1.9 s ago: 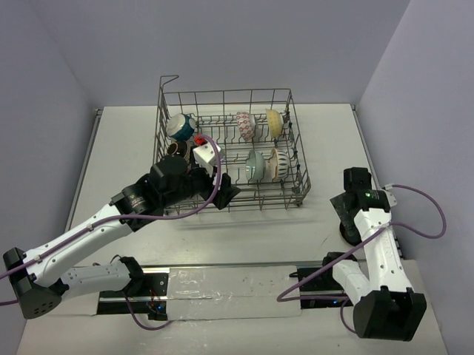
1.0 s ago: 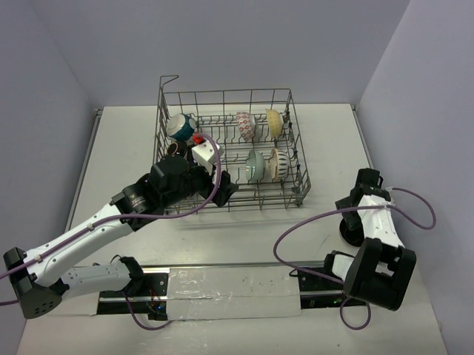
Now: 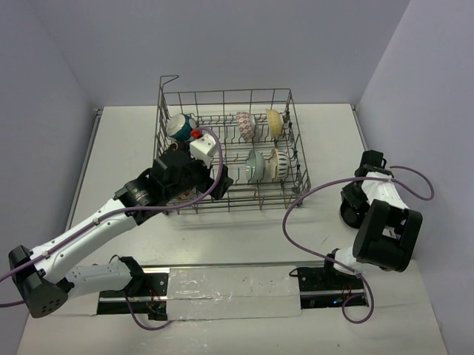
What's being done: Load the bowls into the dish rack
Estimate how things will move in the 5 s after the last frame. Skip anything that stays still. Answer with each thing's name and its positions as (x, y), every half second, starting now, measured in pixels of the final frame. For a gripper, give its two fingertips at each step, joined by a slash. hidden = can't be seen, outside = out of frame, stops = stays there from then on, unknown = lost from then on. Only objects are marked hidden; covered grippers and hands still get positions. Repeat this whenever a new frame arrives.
tan bowl with black interior: (356, 212) (345, 195) (337, 168) (330, 134) (305, 138) (287, 144) (271, 160) (260, 196) (248, 225) (238, 236) (234, 240)
robot's left gripper: (210, 164)/(232, 180) (209, 165)/(231, 180) (209, 166)/(231, 181) (210, 165)/(231, 184) (231, 165)/(250, 191) (257, 165)/(265, 193) (230, 149)/(256, 174) (183, 154)/(217, 165) (172, 158)/(206, 166) (174, 166)/(207, 174) (176, 171)/(209, 179)
robot's right gripper: (344, 201)/(346, 204) (328, 176)/(330, 177) (331, 166)/(333, 167) (318, 121)/(320, 122) (290, 128)/(292, 130) (275, 134)/(277, 135) (250, 159)/(252, 159) (242, 193)/(244, 192) (233, 243)/(235, 241) (221, 248)/(223, 247) (218, 252)/(223, 248)

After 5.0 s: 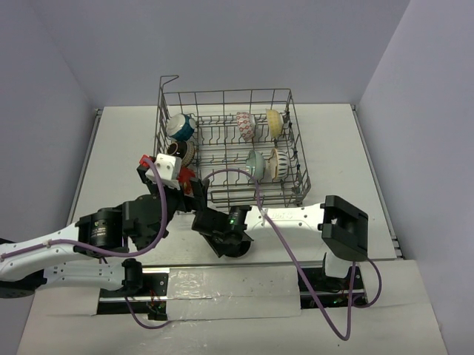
robot's left gripper: (176, 171)/(209, 179) (176, 172)/(208, 180) (165, 159)/(197, 168) (227, 194)/(243, 224) (229, 237)/(234, 265) (240, 248)/(245, 273) (236, 248)/(241, 268) (237, 252)/(240, 261) (239, 254)/(240, 258) (242, 254)/(242, 254) (252, 237)/(252, 237)
robot's right gripper: (218, 252)/(223, 248) (209, 254)/(224, 243) (208, 238)/(226, 226) (256, 145)/(277, 145) (287, 139)/(307, 144) (294, 144)/(312, 151) (291, 147)/(309, 153) stops

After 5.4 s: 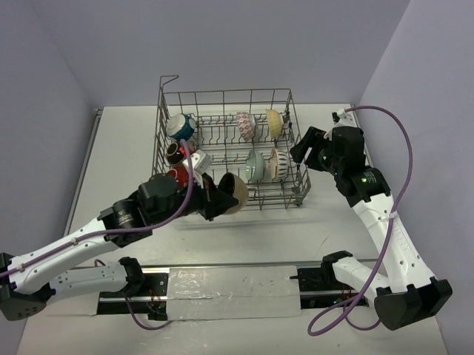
tan bowl with black interior: (233, 193) (236, 174) (238, 159) (240, 158) (242, 157) (242, 157) (238, 157) (236, 157) (236, 158) (238, 160) (237, 165)
robot's left gripper: (238, 200)/(238, 200) (232, 160)/(232, 160) (236, 151)/(236, 151) (239, 142)/(239, 142) (242, 148)/(242, 148) (242, 148)/(242, 148) (236, 147)/(236, 147) (234, 149)/(234, 149) (235, 153)/(235, 153) (238, 155)/(238, 155) (237, 167)/(237, 167)

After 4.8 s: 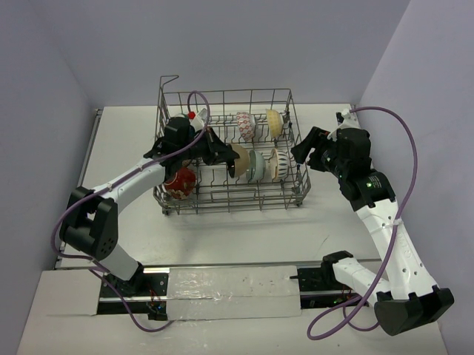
tan bowl with black interior: (238, 160) (235, 171) (232, 175) (230, 171) (226, 170) (225, 168) (222, 170) (212, 189) stops
robot's left gripper: (239, 157)/(239, 157) (233, 169)/(233, 169) (231, 161)/(231, 161) (229, 158)/(229, 158) (228, 151)/(228, 151) (224, 151)/(224, 151) (224, 148)/(224, 148) (231, 144)/(231, 144) (230, 134)/(230, 134) (218, 178)/(219, 179) (232, 185)/(236, 185)

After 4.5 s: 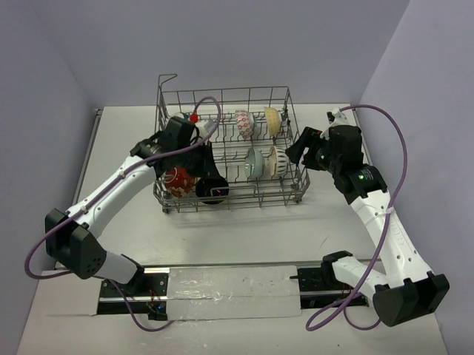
robot's left gripper: (218, 176)/(219, 176) (232, 185)/(236, 185) (226, 190)/(231, 190) (225, 194)/(231, 194) (229, 195)/(229, 195) (227, 196)/(231, 196) (224, 193)/(228, 194) (223, 193)/(228, 194) (226, 193)/(226, 194) (230, 193)/(231, 193) (232, 194)/(232, 194)
robot's right gripper: (287, 150)/(304, 155) (284, 151)/(302, 156) (281, 154)/(299, 158) stops

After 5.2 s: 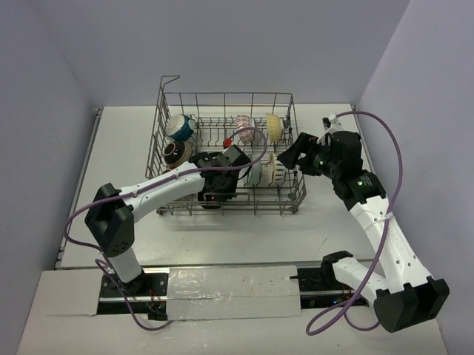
robot's right gripper: (279, 156)/(297, 160) (279, 155)/(297, 160) (273, 158)/(290, 162) (249, 189)/(265, 185) (253, 202)/(268, 198) (256, 204)/(266, 202) (252, 207)/(263, 203) (248, 205)/(253, 203) (247, 204)/(253, 203) (248, 199)/(255, 199) (248, 199)/(255, 199)

